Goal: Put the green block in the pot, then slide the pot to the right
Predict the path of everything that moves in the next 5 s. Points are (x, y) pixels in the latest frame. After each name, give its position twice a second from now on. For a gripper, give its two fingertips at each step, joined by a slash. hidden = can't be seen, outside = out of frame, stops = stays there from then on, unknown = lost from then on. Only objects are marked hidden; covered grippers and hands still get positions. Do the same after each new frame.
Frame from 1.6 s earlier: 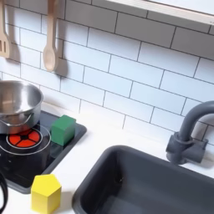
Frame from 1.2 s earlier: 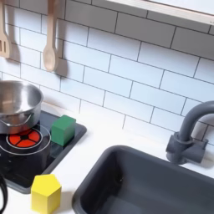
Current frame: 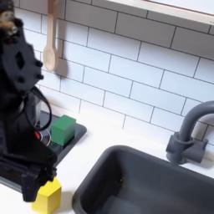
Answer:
black robot gripper: (0, 183)/(29, 200) (4, 161)/(37, 177) (9, 138)/(46, 153) (16, 126)/(52, 139) (24, 120)/(58, 132) (32, 117)/(64, 128) (38, 116)/(69, 127) (48, 121)/(77, 132) (49, 126)/(78, 138) (49, 131)/(78, 142) (48, 135)/(77, 145)

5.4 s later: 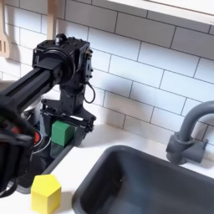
green block: (63, 130) (63, 131) (60, 131) (51, 120) (41, 110) (29, 97) (14, 83) (11, 93) (8, 104) (7, 108) (7, 108)
black robot gripper: (48, 136)/(77, 146) (49, 135)/(76, 145) (49, 133)/(70, 141) (40, 123)/(62, 131) (32, 112)/(54, 120) (19, 99)/(42, 107) (4, 85)/(27, 92) (3, 84)/(25, 93) (1, 84)/(23, 94) (0, 89)/(21, 100) (0, 96)/(21, 107)

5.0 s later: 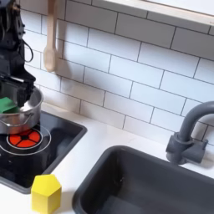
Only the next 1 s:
green block: (7, 108) (9, 111) (16, 121)
steel pot: (15, 107) (17, 110) (24, 120)
black robot gripper: (0, 96)/(21, 107) (1, 111)/(24, 122) (9, 118)/(37, 130)

